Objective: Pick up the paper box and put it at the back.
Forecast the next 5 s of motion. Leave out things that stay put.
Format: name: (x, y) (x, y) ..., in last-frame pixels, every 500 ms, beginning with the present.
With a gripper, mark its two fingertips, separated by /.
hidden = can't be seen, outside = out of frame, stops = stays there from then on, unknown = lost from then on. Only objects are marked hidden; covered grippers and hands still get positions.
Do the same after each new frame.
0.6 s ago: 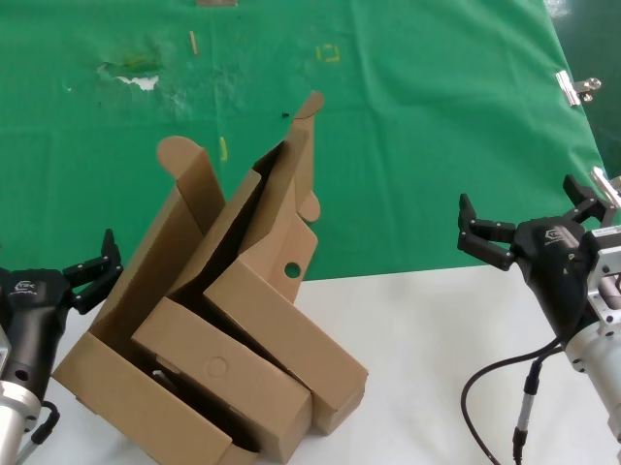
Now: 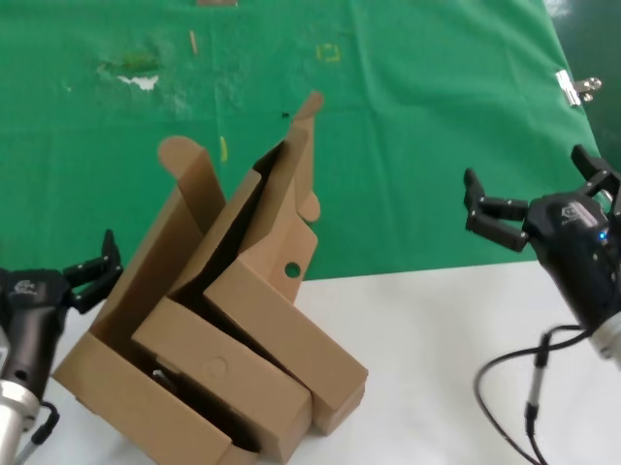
open brown cardboard box: (285, 289) (285, 289) (285, 289) (285, 289) (285, 289) (330, 244) (462, 178) (542, 155) (490, 156) (465, 157) (453, 154)
robot's left gripper: outside/(105, 236) outside/(102, 234) (16, 229)/(88, 227) (39, 223)/(70, 223) (51, 222)/(59, 222) stops
robot's right gripper: (473, 174)/(579, 149) (418, 340)/(478, 247) (375, 458)/(395, 349) (338, 451)/(354, 357) (333, 452)/(343, 385) (337, 410)/(342, 385) (420, 312)/(423, 305) (531, 278)/(533, 273) (489, 271)/(491, 267) (458, 261)/(459, 256) (451, 260)/(451, 255)

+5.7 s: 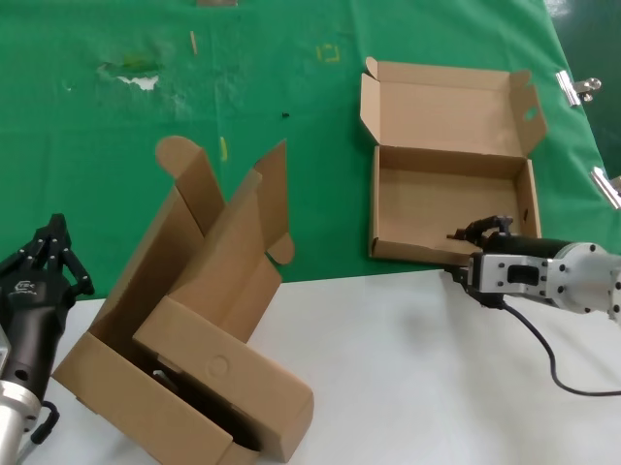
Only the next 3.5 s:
robot's left gripper: (52, 222)/(58, 222) (52, 222)/(58, 222) (51, 222)/(59, 222) (43, 223)/(66, 222) (28, 225)/(79, 224) (21, 227)/(85, 226) (9, 231)/(93, 229) outside/(103, 235)
robot's right gripper: (454, 266)/(455, 245) (478, 215)/(497, 165) (514, 160)/(591, 75) (496, 166)/(593, 82) (486, 166)/(590, 99) (481, 172)/(587, 125) (478, 187)/(582, 159) (475, 201)/(576, 184)

